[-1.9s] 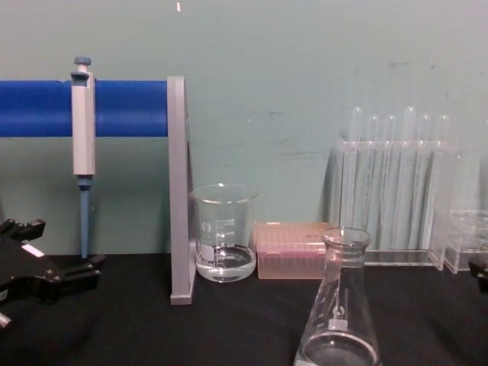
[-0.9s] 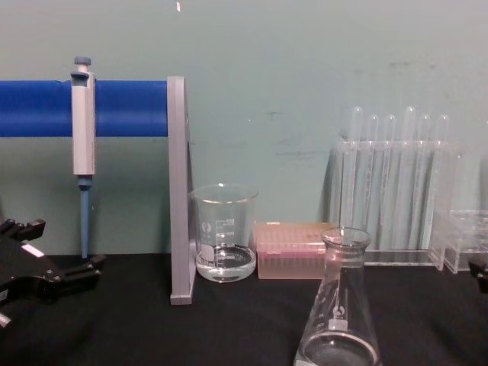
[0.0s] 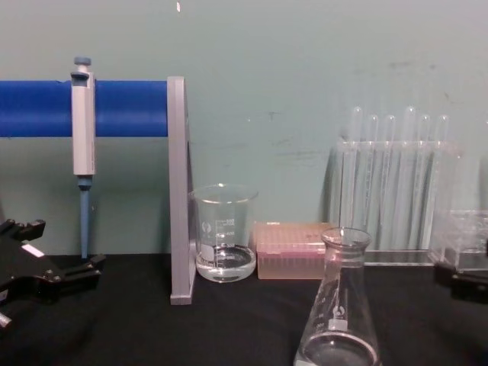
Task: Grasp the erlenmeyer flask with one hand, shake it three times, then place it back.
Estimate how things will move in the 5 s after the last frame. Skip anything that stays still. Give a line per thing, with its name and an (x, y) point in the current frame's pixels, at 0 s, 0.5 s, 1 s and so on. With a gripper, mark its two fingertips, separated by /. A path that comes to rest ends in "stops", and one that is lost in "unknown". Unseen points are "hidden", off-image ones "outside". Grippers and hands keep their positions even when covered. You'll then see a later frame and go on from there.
glass erlenmeyer flask: (339, 316) (339, 316) (339, 316) (339, 316) (339, 316) (339, 316) (339, 316) (340, 315) (348, 297) (360, 229) (373, 181)
robot's right gripper: (440, 270)/outside (392, 290)/(440, 263) (346, 296)/(393, 267) (315, 277)/(363, 249) (299, 271)/(347, 243) (299, 270)/(347, 242) (301, 268)/(344, 243) (312, 261)/(334, 248) (318, 244)/(341, 233) (333, 168)/(358, 159) (350, 117)/(375, 108)

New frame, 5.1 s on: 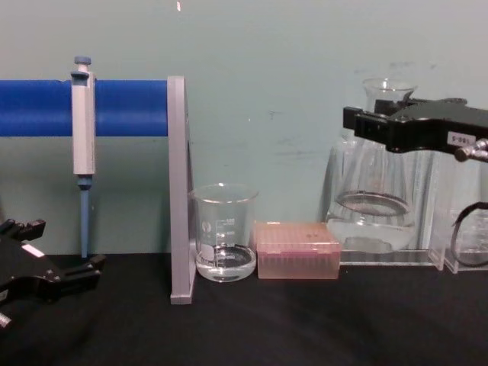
glass erlenmeyer flask: (376, 173) (379, 180) (341, 198) (298, 223) (275, 235) (292, 226) (345, 208) (390, 198) (410, 197) (373, 207) (324, 220)
robot's right gripper: (351, 113)/(377, 105) (355, 119)/(381, 111) (318, 132)/(343, 124) (265, 154)/(290, 144) (236, 164)/(262, 151) (253, 159)/(278, 146) (317, 145)/(342, 135) (367, 138)/(392, 129) (388, 138)/(414, 130) (374, 141)/(399, 133) (302, 149)/(327, 140)

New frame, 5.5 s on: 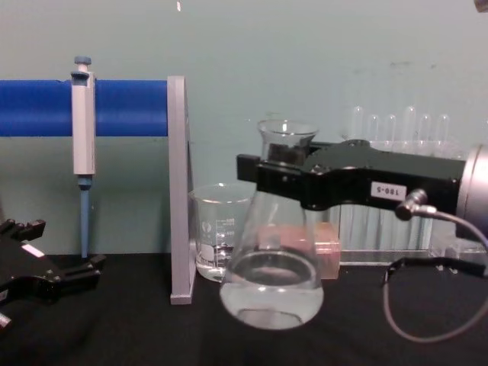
glass erlenmeyer flask: (275, 233) (256, 249) (275, 239) (327, 212) (369, 201) (399, 199) (409, 199) (391, 197) (350, 200) (335, 217) (321, 234)
robot's right gripper: (243, 161)/(267, 149) (208, 183)/(232, 167) (236, 169)/(259, 155) (303, 147)/(326, 137) (349, 140)/(373, 131) (376, 141)/(401, 133) (386, 140)/(411, 133) (368, 138)/(393, 130) (327, 137)/(352, 129) (298, 149)/(322, 140) (291, 164)/(314, 154)

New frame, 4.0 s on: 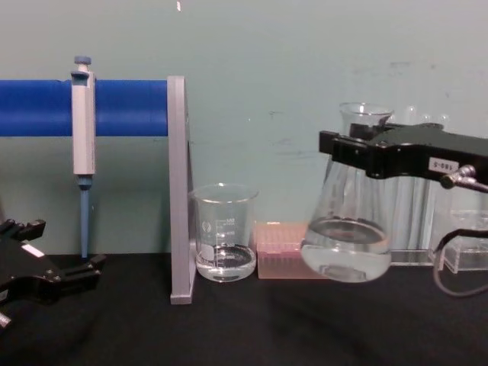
glass erlenmeyer flask: (350, 200) (335, 217) (321, 234) (312, 257) (309, 283) (308, 300) (308, 306) (309, 309) stops
robot's right gripper: (327, 137)/(352, 129) (298, 149)/(322, 140) (291, 164)/(314, 154) (282, 195)/(303, 184) (278, 223)/(300, 211) (277, 241)/(298, 228) (277, 249)/(298, 237) (278, 254)/(300, 242) (279, 255)/(301, 243) (275, 257)/(304, 240) (266, 263)/(313, 236)

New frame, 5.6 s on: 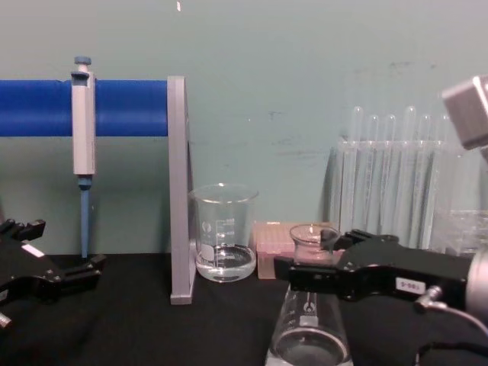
robot's right gripper: (277, 263)/(323, 236) (316, 268)/(360, 238) (370, 260)/(415, 233) (390, 218)/(442, 199) (390, 202)/(449, 191) (388, 225)/(447, 217) (384, 235)/(441, 226) stops

